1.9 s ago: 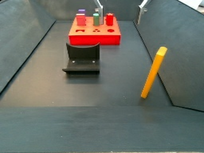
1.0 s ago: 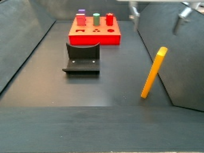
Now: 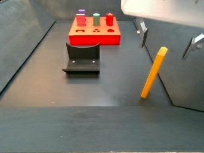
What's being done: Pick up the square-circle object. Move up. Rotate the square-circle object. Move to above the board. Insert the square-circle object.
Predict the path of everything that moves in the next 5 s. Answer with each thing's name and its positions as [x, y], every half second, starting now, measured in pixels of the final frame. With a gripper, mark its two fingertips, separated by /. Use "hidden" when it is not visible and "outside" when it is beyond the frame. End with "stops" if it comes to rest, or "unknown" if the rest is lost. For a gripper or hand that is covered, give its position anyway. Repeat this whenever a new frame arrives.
yellow two-pronged square-circle peg: [154, 72] [154, 71] [153, 71] [155, 71] [156, 68] [157, 57] [149, 39] [134, 19] [131, 16] [132, 16] [133, 17]
gripper: [144, 47]/[181, 57] [142, 56]/[175, 68] [150, 60]/[165, 65] [150, 58]/[165, 64] [152, 57]/[167, 63] [156, 44]/[172, 49] [145, 22]/[160, 26] [130, 0]/[143, 3] outside/[141, 1] stops

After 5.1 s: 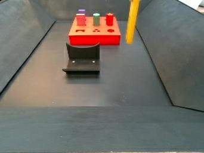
yellow two-pronged square-circle peg: [133, 17] [132, 29] [129, 43] [128, 45] stops
gripper: outside [126, 19]/[138, 19] [123, 35]/[134, 35] [123, 35]/[134, 35] [118, 36]/[139, 35] [117, 24]/[144, 24] [119, 16]/[147, 18] [120, 15]/[147, 20] [123, 14]/[144, 22] [126, 13]/[141, 23] [130, 13]/[137, 23]

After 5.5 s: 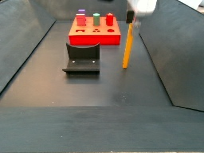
yellow two-pronged square-circle peg: [129, 45] [130, 37] [131, 28] [131, 18] [131, 9] [131, 1] hidden hidden hidden hidden [111, 0]
gripper: [129, 23]/[134, 34] [128, 37]/[130, 42] [131, 19]/[134, 23] outside outside outside outside outside outside outside outside

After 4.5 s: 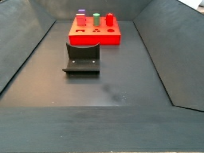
yellow two-pronged square-circle peg: hidden [111, 0] [110, 1] [109, 4] [109, 6] [109, 6] stops

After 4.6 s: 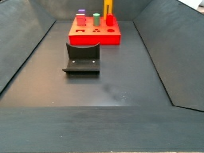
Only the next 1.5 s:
gripper: outside outside outside [104, 3]/[111, 3]

